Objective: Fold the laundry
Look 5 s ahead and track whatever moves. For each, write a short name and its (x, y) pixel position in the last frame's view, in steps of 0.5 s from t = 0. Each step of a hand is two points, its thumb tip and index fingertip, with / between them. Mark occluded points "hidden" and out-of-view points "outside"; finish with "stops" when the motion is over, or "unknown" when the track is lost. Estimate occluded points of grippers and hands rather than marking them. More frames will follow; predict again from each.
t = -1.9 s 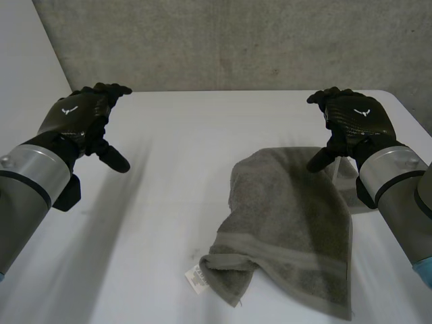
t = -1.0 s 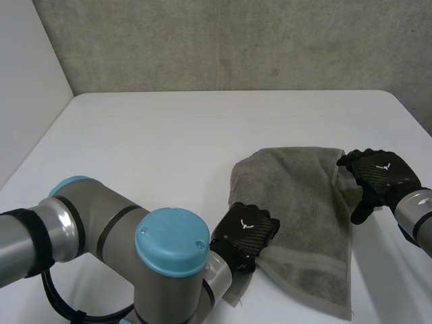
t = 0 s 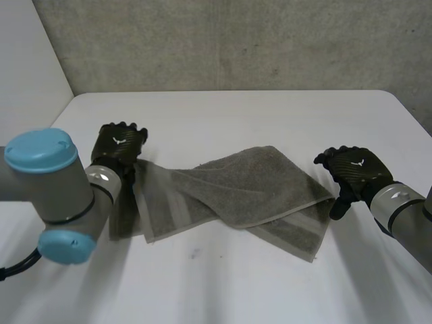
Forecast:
gray towel: (227, 197) (227, 197) (228, 196) (224, 194) (202, 194) (195, 193) (233, 182) (249, 179) (232, 87) (239, 165) (241, 167)
left hand: (132, 181)/(145, 132) (148, 248)/(169, 200) (155, 234)/(172, 200) (153, 198)/(166, 172) (132, 121)/(139, 103) (127, 122)/(133, 105) (113, 136)/(117, 121) (130, 145)/(135, 130) (105, 70)/(108, 58) (105, 165)/(109, 151) (100, 162)/(103, 148)
right hand: (333, 217)/(315, 161) (333, 223)/(315, 167) (333, 227)/(314, 171) (330, 228)/(312, 173) (311, 227)/(300, 180) (289, 201)/(282, 180) (331, 124)/(321, 110) (312, 151)/(298, 130) (309, 99)/(293, 70) (292, 209)/(275, 162) (346, 234)/(326, 186)

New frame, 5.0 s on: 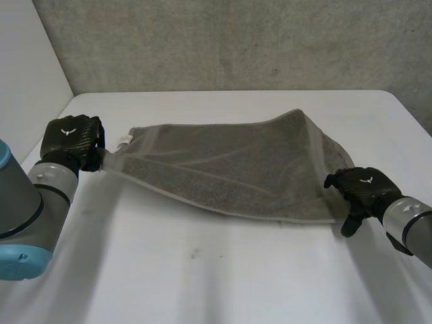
gray towel: (241, 167) (241, 164) (239, 183) (237, 202) (240, 194) (241, 190) (240, 189) (235, 191) (228, 194) stops
left hand: (100, 162)/(103, 148) (100, 163)/(103, 149) (87, 197)/(91, 183) (74, 232)/(80, 216) (109, 189)/(118, 153) (124, 174)/(137, 121) (125, 178)/(139, 116) (124, 179)/(137, 114) (121, 177)/(134, 111) (136, 183)/(146, 120) (155, 191)/(162, 132)
right hand: (346, 234)/(326, 186) (347, 203)/(341, 184) (373, 215)/(360, 196) (400, 226)/(379, 209) (370, 193)/(350, 157) (367, 186)/(347, 137) (368, 203)/(357, 171) (309, 203)/(300, 183) (215, 187)/(201, 167) (227, 194)/(213, 174) (265, 208)/(254, 186)

